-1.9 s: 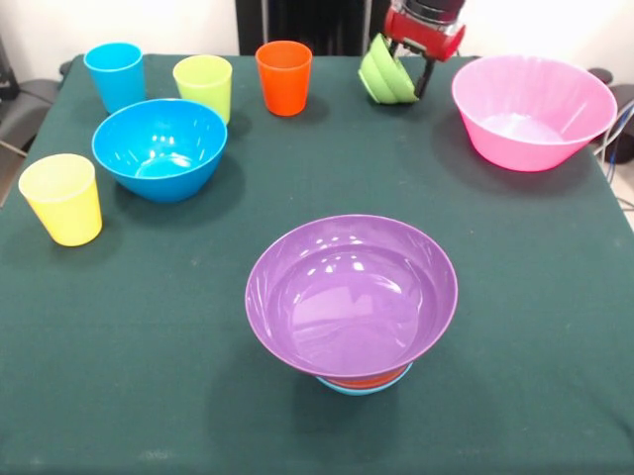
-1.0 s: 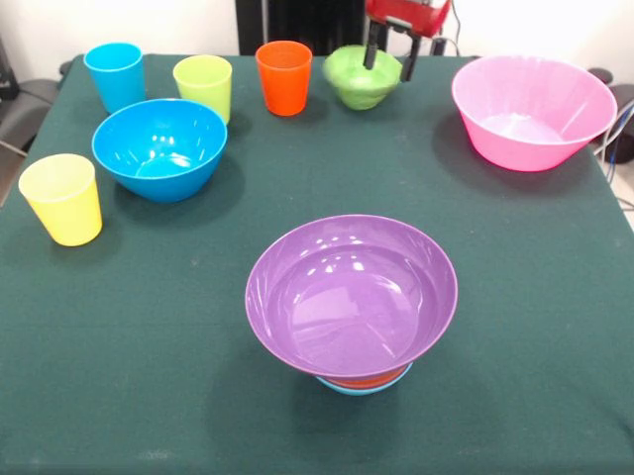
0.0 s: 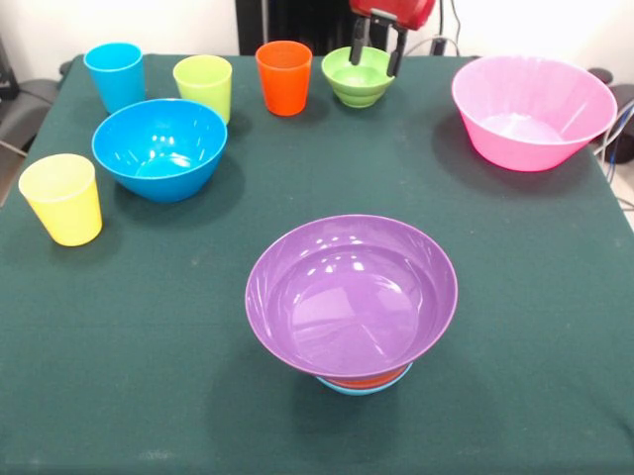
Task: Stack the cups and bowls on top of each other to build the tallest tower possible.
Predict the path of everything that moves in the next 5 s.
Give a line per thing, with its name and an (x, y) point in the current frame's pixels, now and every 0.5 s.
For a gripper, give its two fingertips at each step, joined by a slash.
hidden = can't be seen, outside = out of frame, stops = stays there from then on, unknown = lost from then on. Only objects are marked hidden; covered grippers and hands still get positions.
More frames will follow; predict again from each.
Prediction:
robot gripper: (354, 64)/(391, 76) (361, 65)/(398, 77) (365, 67)/(402, 79) (364, 72)/(401, 84) (362, 77)/(397, 88) (363, 78)/(398, 89) (365, 78)/(399, 89) (366, 78)/(401, 89) (368, 77)/(402, 89) (373, 79)/(396, 87) (373, 79)/(388, 84)

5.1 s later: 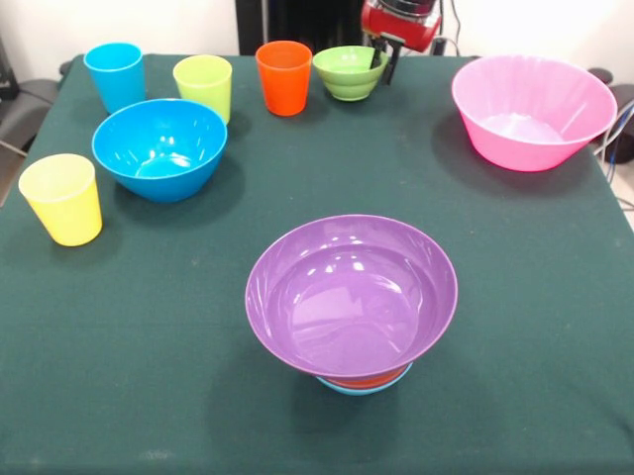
small green bowl: (351, 71) (350, 71) (350, 72) (357, 68) (367, 67) (378, 76) (388, 73) (397, 47) (403, 39) (410, 80) (406, 166)
robot gripper: (371, 79)/(386, 84) (371, 79)/(385, 84) (371, 78)/(385, 83) (379, 69)/(392, 74) (391, 68)/(404, 73) (404, 76)/(418, 81) (416, 74)/(430, 80) (428, 47)/(444, 53) (441, 38)/(459, 44) (454, 78)/(474, 85) (455, 164)/(477, 173)

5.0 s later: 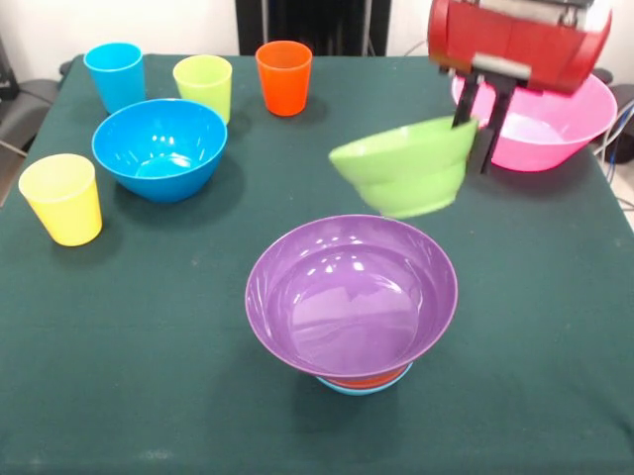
small green bowl: (406, 166) (375, 221) (333, 237) (318, 252) (317, 257) (321, 258) (342, 258) (363, 259) (367, 267) (368, 278) (368, 283)
robot gripper: (455, 164)/(477, 173) (420, 223)/(441, 233) (373, 243)/(392, 252) (357, 259)/(375, 268) (357, 263)/(376, 273) (360, 265)/(379, 275) (381, 264)/(401, 274) (401, 265)/(422, 275) (404, 275)/(425, 285) (406, 284)/(427, 294) (406, 290)/(427, 300)

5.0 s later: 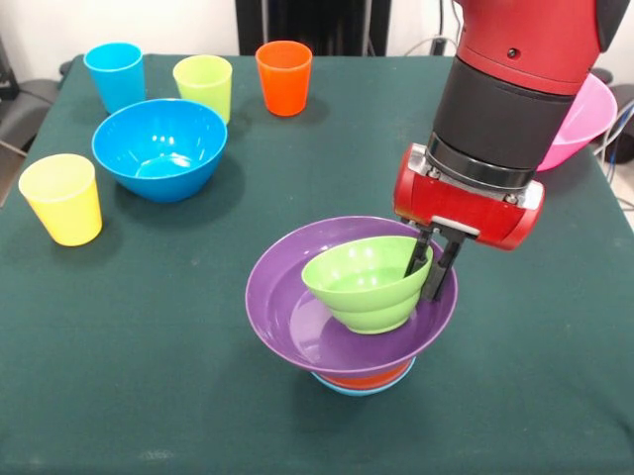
small green bowl: (368, 283) (368, 283) (367, 284) (367, 284) (367, 284) (368, 298) (366, 298) stops
robot gripper: (406, 290)/(427, 300) (406, 290)/(427, 300) (406, 291)/(427, 301) (406, 291)/(427, 301) (406, 291)/(427, 301) (377, 287)/(445, 309) (374, 288)/(441, 310) (375, 286)/(441, 308) (376, 278)/(445, 300) (386, 248)/(460, 272) (393, 217)/(474, 242)

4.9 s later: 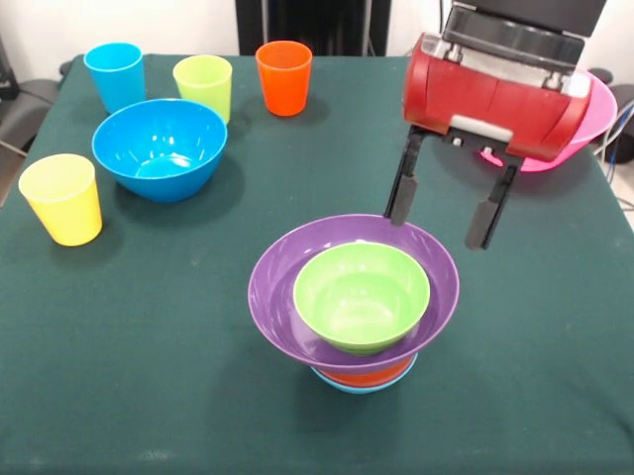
robot gripper: (394, 223)/(475, 248) (390, 193)/(467, 216) (360, 162)/(426, 185) (279, 141)/(340, 166) (194, 128)/(253, 157) (169, 132)/(227, 161) (175, 151)/(233, 177) (178, 164)/(235, 188) (174, 171)/(229, 194) (172, 160)/(221, 183) (187, 150)/(234, 170)

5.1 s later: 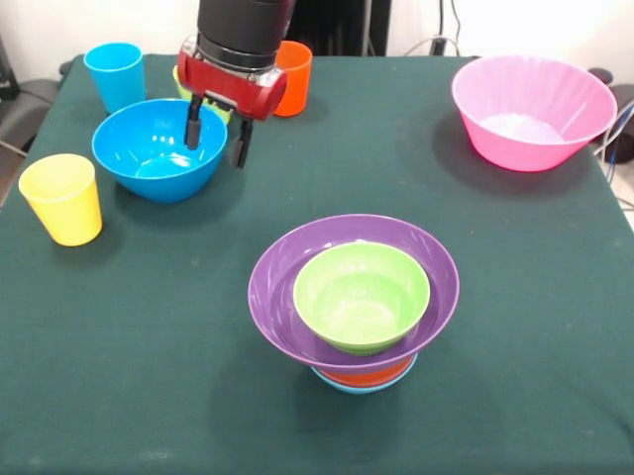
large blue bowl: (160, 148) (160, 148) (159, 148) (159, 148) (151, 143) (145, 141) (149, 138) (158, 132) (186, 116) (223, 109) (233, 107)
robot gripper: (190, 148)/(238, 167) (186, 154)/(231, 172) (181, 163)/(225, 180) (185, 166)/(228, 182) (190, 167)/(215, 178) (188, 168)/(203, 176) (191, 162)/(206, 170) (202, 145)/(217, 153) (232, 131)/(247, 139) (267, 127)/(283, 134) (280, 128)/(296, 135)

